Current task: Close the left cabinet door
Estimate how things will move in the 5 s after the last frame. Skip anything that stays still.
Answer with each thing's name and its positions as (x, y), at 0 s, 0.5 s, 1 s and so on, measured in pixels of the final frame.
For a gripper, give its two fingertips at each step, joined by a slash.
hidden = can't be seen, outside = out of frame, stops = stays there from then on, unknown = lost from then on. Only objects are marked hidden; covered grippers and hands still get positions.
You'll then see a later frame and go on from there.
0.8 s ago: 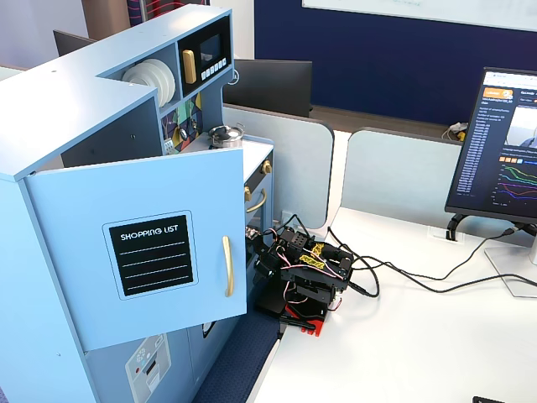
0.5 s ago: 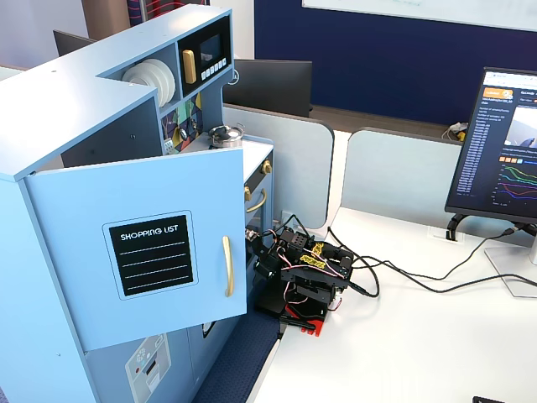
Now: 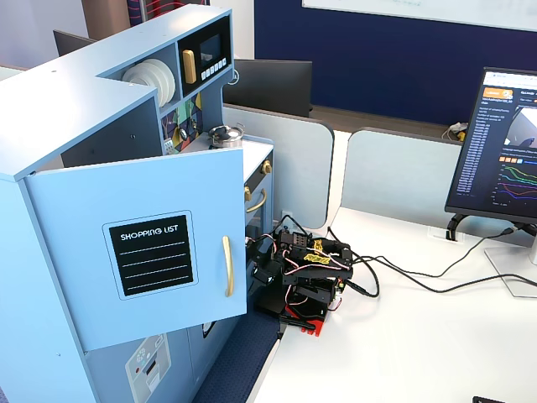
light blue cabinet door with shopping list: (147, 245) (147, 245) (147, 245) (147, 245) (147, 245) (147, 244) (129, 227) (112, 219) stops
black robot gripper: (245, 290)/(249, 294) (240, 272)/(246, 278) (246, 258)/(255, 261) (262, 259)/(270, 267) (265, 277)/(271, 289) (241, 278)/(248, 290) (189, 251)/(195, 263) (162, 229)/(165, 239) (160, 224)/(162, 233) (185, 233)/(188, 242) (220, 251)/(222, 254)

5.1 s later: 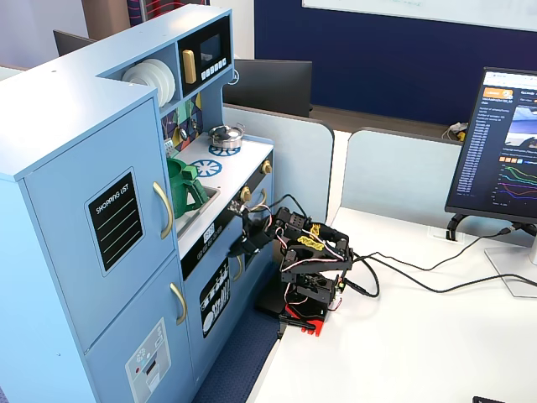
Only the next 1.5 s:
black robot gripper: (227, 254)/(229, 257) (242, 272)/(245, 274) (252, 282)/(255, 285) (252, 282)/(255, 285)

